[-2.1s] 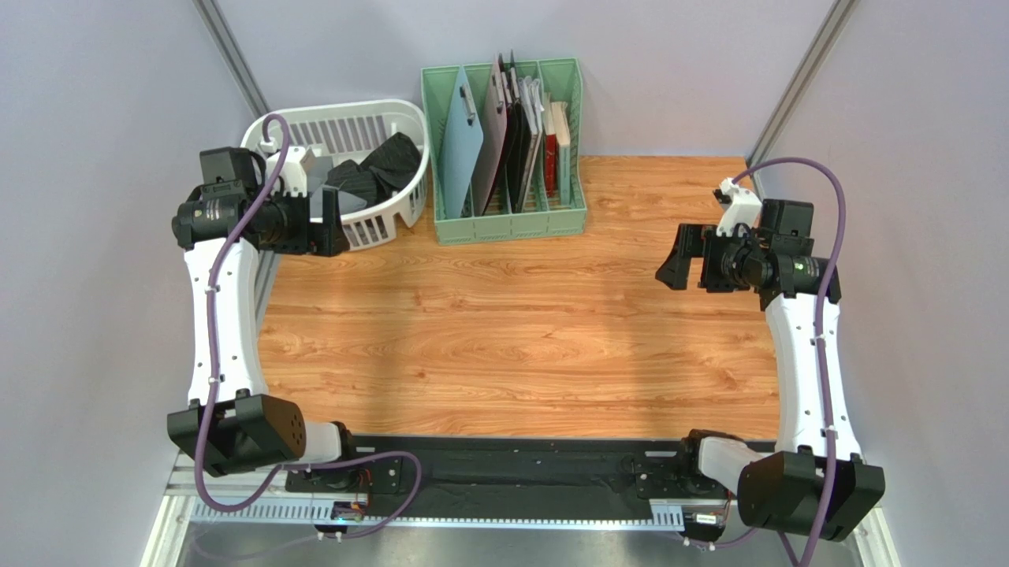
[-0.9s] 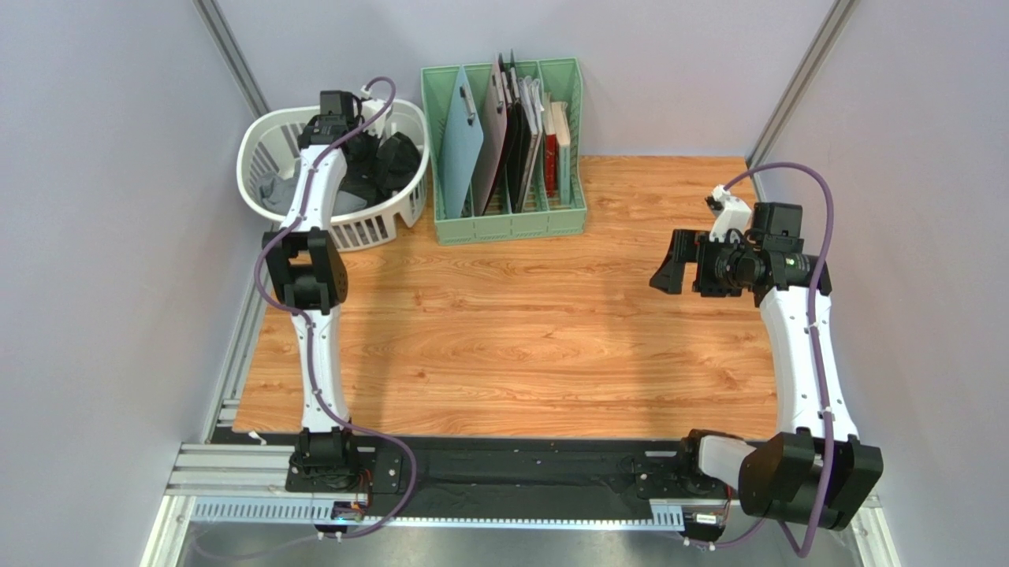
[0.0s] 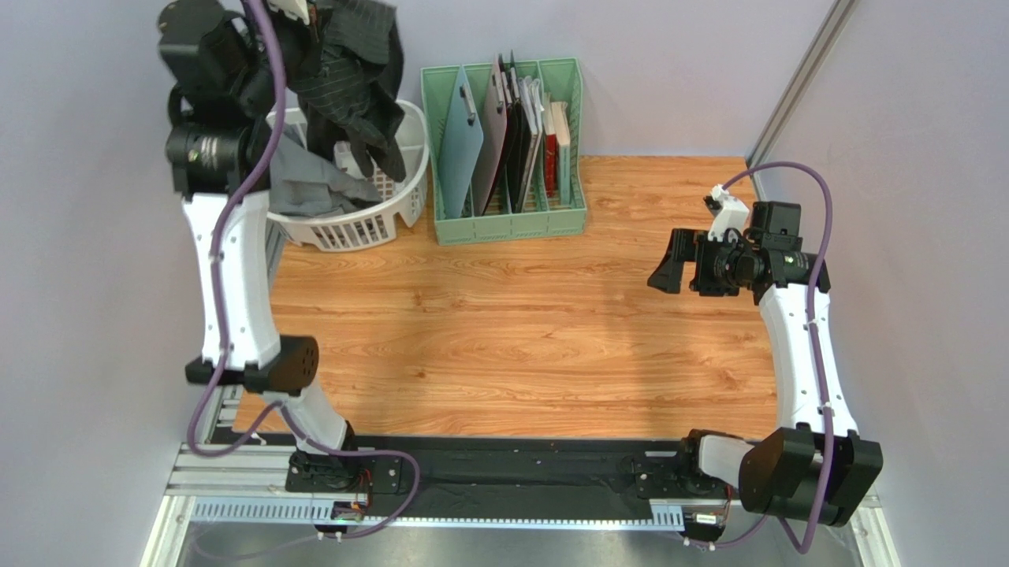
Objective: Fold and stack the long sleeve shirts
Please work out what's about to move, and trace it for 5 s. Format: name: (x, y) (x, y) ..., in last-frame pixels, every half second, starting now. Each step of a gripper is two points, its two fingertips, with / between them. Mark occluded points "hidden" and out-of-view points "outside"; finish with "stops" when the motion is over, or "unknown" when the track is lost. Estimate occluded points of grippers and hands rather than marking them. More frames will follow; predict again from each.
dark pinstriped long sleeve shirt: (350, 82) (463, 177) (508, 362) (512, 378) (521, 385) (530, 393) (530, 391) (530, 391) (551, 376) (579, 357) (583, 354)
robot's left gripper: (328, 6)/(328, 6) (407, 67)/(407, 67) (383, 279)/(413, 304) (371, 291)/(400, 297) (405, 297)/(411, 298) (485, 288)/(485, 288) (386, 303)/(410, 309) (385, 310)/(411, 321) (445, 305)/(467, 329) (475, 299)/(495, 319) (461, 308)/(478, 329)
robot's right gripper: (649, 283)/(688, 285) (649, 281)/(687, 283) (615, 300)/(649, 286) (555, 340)/(579, 315) (540, 341)/(549, 330) (607, 293)/(607, 293) (555, 329)/(578, 305) (501, 316)/(501, 315) (584, 273)/(584, 273) (627, 315)/(651, 296) (579, 345)/(593, 327)

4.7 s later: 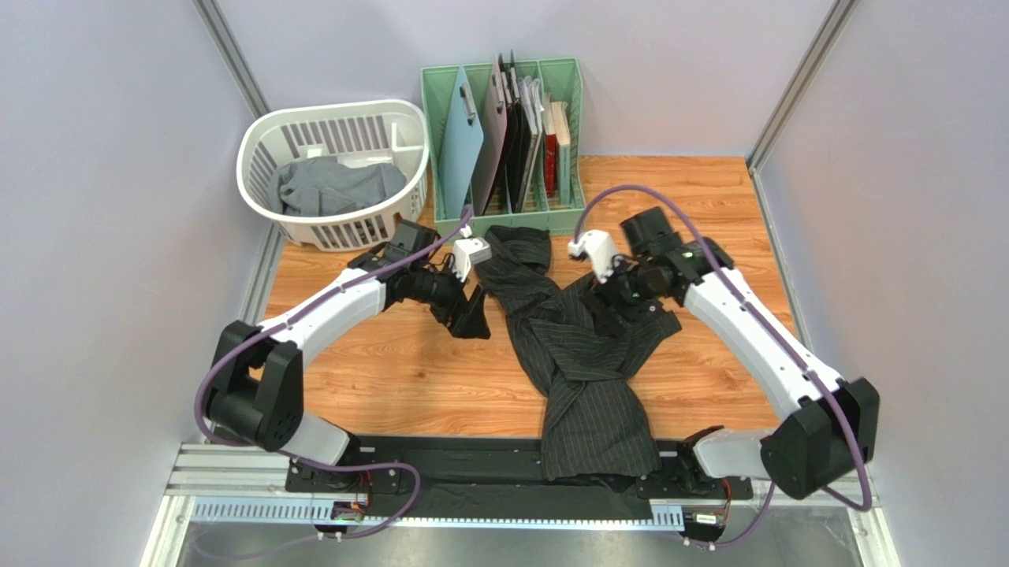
dark pinstriped long sleeve shirt: (583, 354) (583, 354) (580, 354) (585, 348) (591, 333) (596, 327) (595, 326) (589, 318) (554, 257) (578, 249) (608, 254)
robot's left gripper: (471, 313)/(489, 334) (455, 308)/(473, 331) (481, 335)/(491, 366) (541, 390)/(553, 417) (544, 379)/(544, 379) (538, 385)/(554, 420) (548, 393)/(567, 420) (564, 403)/(567, 408) (452, 231)/(452, 231) (409, 226)/(409, 226) (399, 187)/(399, 187)
robot's right gripper: (599, 333)/(616, 310) (580, 345)/(588, 335) (614, 284)/(614, 284) (659, 242)/(659, 242) (686, 206)/(686, 206) (689, 183)/(689, 183) (692, 185)/(692, 185) (698, 183)/(698, 183) (764, 125)/(764, 125) (801, 151)/(801, 151) (940, 103)/(940, 103)

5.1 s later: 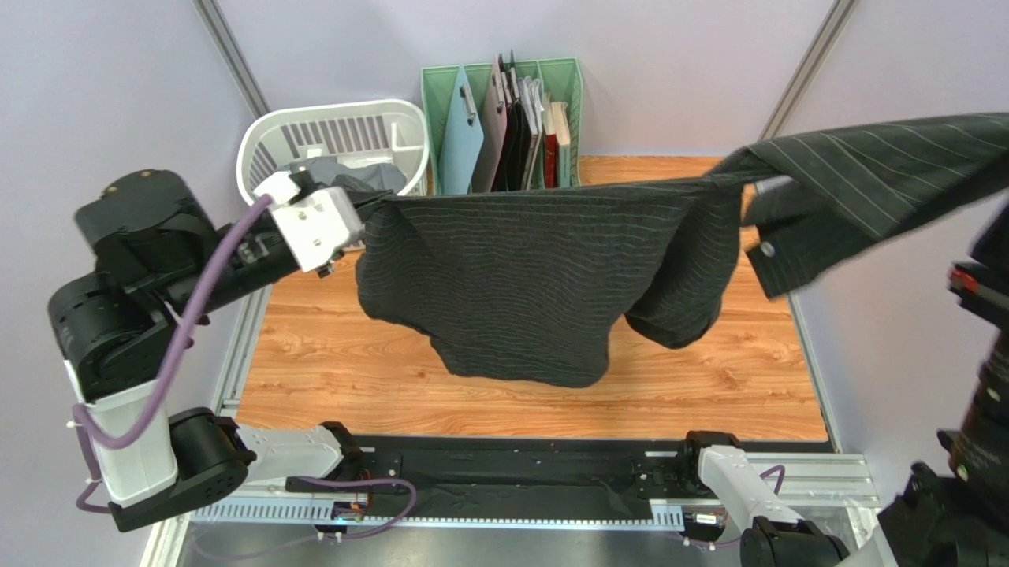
dark pinstriped long sleeve shirt: (615, 255) (593, 291) (509, 349) (503, 357) (501, 361) (504, 361) (537, 334) stops
robot's left gripper: (397, 190)/(397, 190) (430, 201)/(430, 201) (418, 252)/(418, 252) (413, 255)/(413, 255) (396, 278)/(413, 300) (401, 326)/(409, 341) (411, 286)/(411, 286) (501, 361)/(497, 382) (599, 435)/(584, 449) (596, 439)/(593, 441) (610, 424)/(610, 424)
robot's right gripper: outside (906, 10)/(906, 10) (576, 204)/(576, 204) (584, 269)/(608, 247) (619, 302)/(642, 290) (649, 313)/(649, 313) (687, 299)/(697, 298) (668, 322)/(692, 314) (660, 341)/(677, 338) (665, 340)/(679, 338) (668, 329)/(681, 327)

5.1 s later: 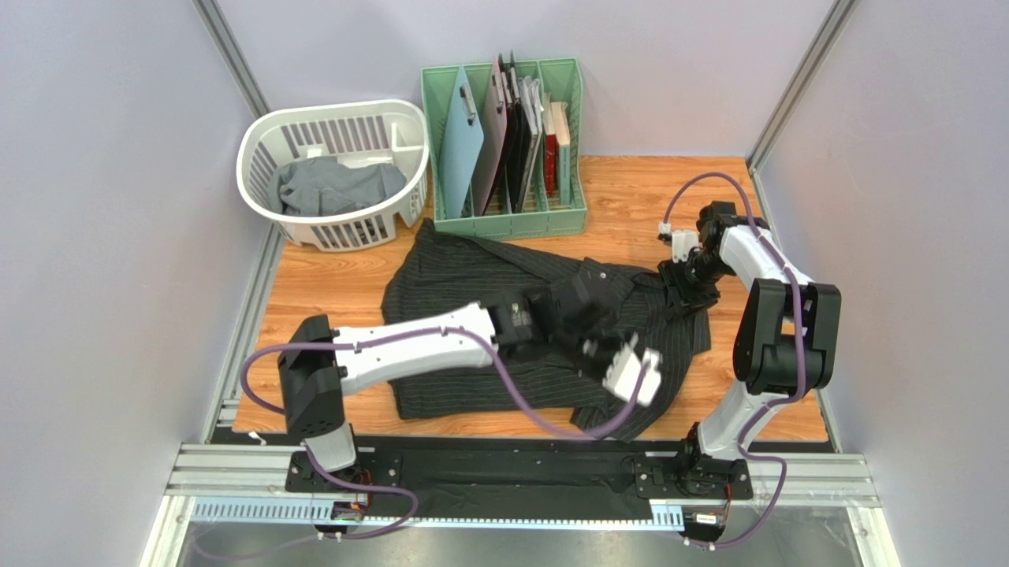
dark pinstriped long sleeve shirt: (536, 329) (536, 329) (536, 329) (529, 322) (523, 315) (523, 315) (523, 315) (527, 329) (529, 343) (518, 330) (554, 358)
robot's left gripper: (631, 371)/(631, 371) (608, 421)/(597, 437) (599, 431)/(599, 431) (573, 258)/(578, 271) (598, 342)/(600, 366) (603, 352)/(607, 374) (609, 362)/(609, 362) (610, 360)/(610, 360) (572, 339)/(572, 339) (560, 279)/(560, 279) (571, 472)/(556, 487)
robot's right gripper: (669, 321)/(682, 318) (669, 319)/(682, 316) (669, 319)/(682, 317) (671, 308)/(685, 306) (669, 303)/(683, 301) (664, 307)/(678, 305) (663, 322)/(677, 320) (666, 331)/(678, 329) (666, 325)/(678, 323) (656, 280)/(668, 280) (673, 275)/(690, 269)

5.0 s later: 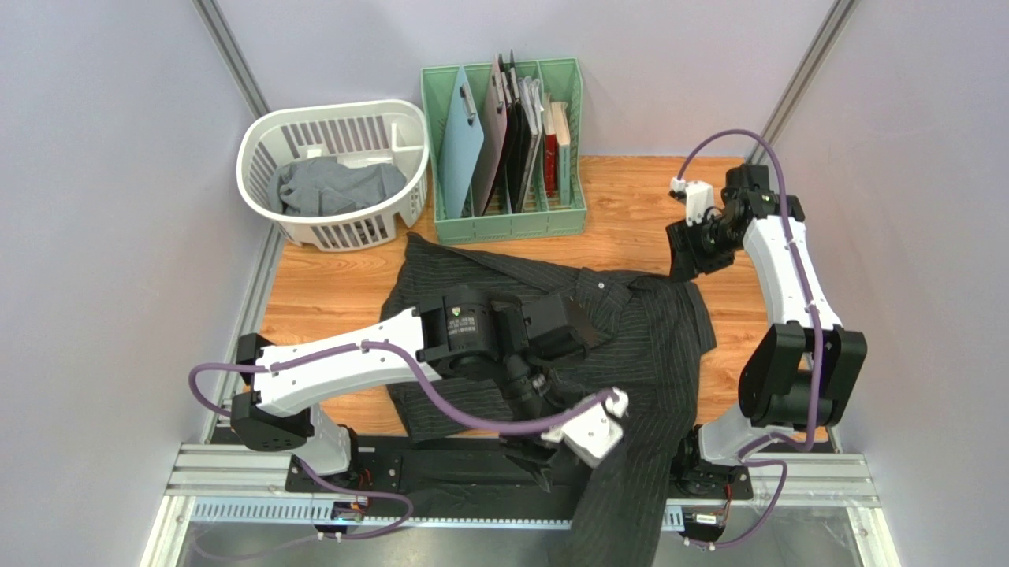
robot's left gripper: (573, 460)/(551, 485) (430, 352)/(432, 368) (401, 369)/(401, 379) (418, 338)/(421, 353) (417, 340)/(423, 357) (431, 322)/(438, 341) (431, 320)/(438, 338) (438, 295)/(448, 312) (459, 274)/(478, 294) (480, 292)/(498, 286) (548, 268)/(553, 276)
robot's right gripper: (672, 280)/(690, 273) (668, 358)/(681, 352) (683, 390)/(693, 384) (658, 333)/(675, 323) (608, 330)/(627, 321) (591, 366)/(604, 351) (597, 314)/(597, 314) (637, 225)/(637, 225) (614, 204)/(614, 204) (575, 193)/(575, 193) (567, 215)/(567, 215)

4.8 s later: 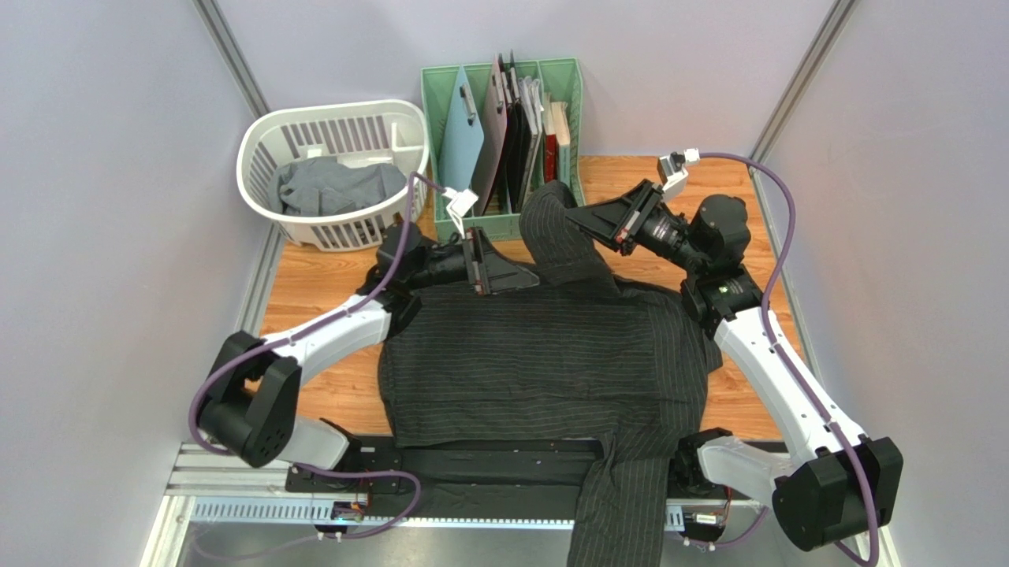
robot's left gripper: (530, 273)/(537, 278) (543, 264)/(549, 270) (559, 276)/(559, 276) (520, 332)/(520, 332) (470, 350)/(470, 350) (473, 354)/(473, 354) (468, 360)/(468, 360) (421, 308)/(427, 352) (392, 297)/(425, 334) (400, 289)/(434, 307) (403, 293)/(436, 308)
robot's right gripper: (568, 213)/(568, 213) (568, 217)/(568, 217) (567, 230)/(567, 230) (598, 350)/(618, 312) (587, 346)/(602, 310) (538, 350)/(549, 314) (510, 361)/(508, 343) (570, 331)/(570, 331) (614, 427)/(610, 387) (524, 350)/(535, 325) (513, 337)/(530, 321)

